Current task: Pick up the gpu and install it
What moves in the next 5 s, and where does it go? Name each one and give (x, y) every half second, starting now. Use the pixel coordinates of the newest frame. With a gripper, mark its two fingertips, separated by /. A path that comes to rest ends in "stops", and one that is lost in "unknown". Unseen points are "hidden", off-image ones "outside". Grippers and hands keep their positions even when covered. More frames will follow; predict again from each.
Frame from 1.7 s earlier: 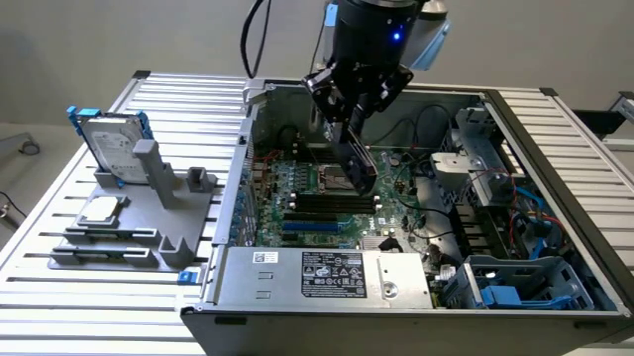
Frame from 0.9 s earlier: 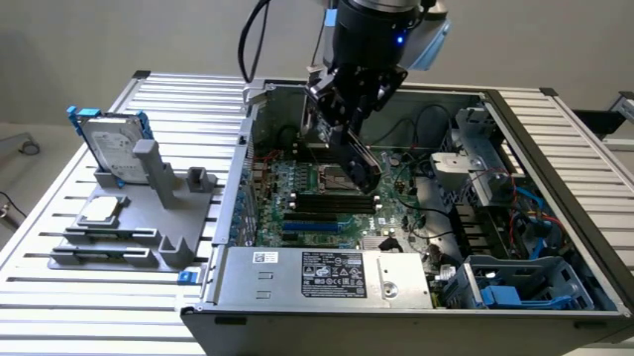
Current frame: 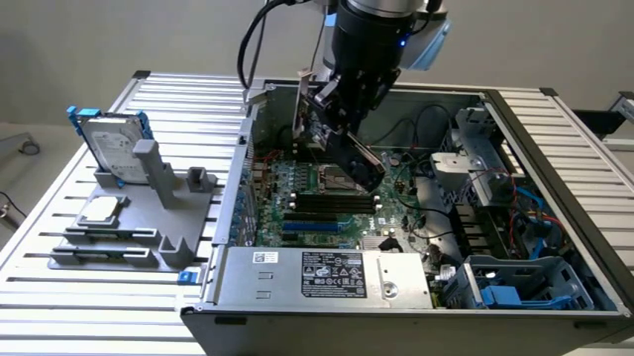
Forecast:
gripper: (345, 136)/(337, 141) (343, 137)/(336, 143) (342, 138)/(336, 144) (340, 138)/(335, 144) (340, 136)/(335, 143) (342, 136)/(338, 143) (343, 136)/(340, 144) (344, 137)/(342, 145) (343, 138)/(343, 147) (342, 141)/(342, 150) (339, 146)/(340, 155)

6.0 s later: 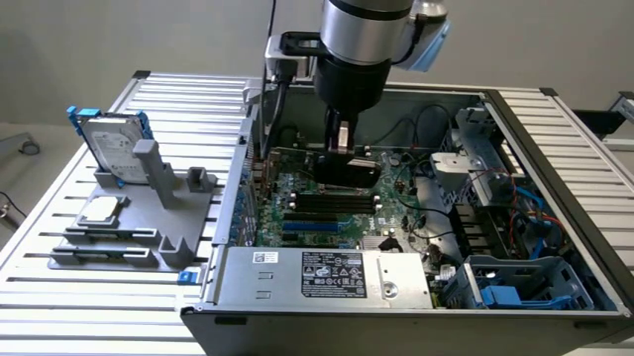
graphics card with black cooler: (326, 166) (327, 173) (327, 178) (326, 180) (323, 182) (317, 186) (314, 189) (313, 193) (312, 198) (311, 201) (310, 205)
gripper: (329, 159)/(329, 168) (329, 166)/(329, 175) (329, 169)/(329, 178) (327, 172)/(327, 181) (329, 174)/(329, 183) (322, 176)/(322, 185) (317, 180)/(317, 189) (317, 183)/(318, 192) (316, 188)/(316, 196) (315, 192)/(315, 201) (314, 196)/(314, 205)

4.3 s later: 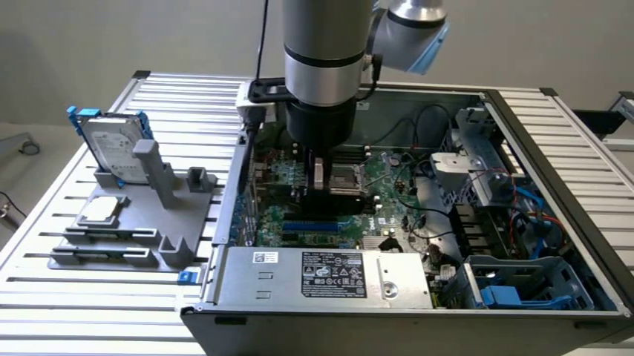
gripper: (315, 190)/(315, 199) (314, 194)/(314, 203) (314, 197)/(314, 206) (314, 198)/(314, 206) (314, 198)/(314, 207) (313, 199)/(313, 208) stops

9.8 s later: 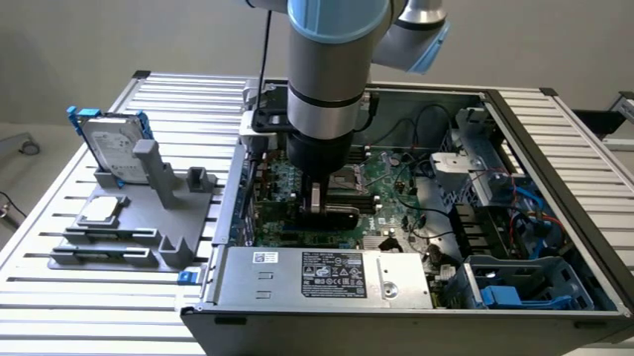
gripper: (310, 207)/(310, 216) (310, 205)/(310, 217) (310, 199)/(310, 215) (311, 190)/(311, 207) (311, 183)/(311, 199) (311, 190)/(311, 192) (311, 191)/(311, 191) (311, 191)/(311, 191) (311, 191)/(311, 191) (309, 192)/(309, 193) (306, 194)/(306, 194)

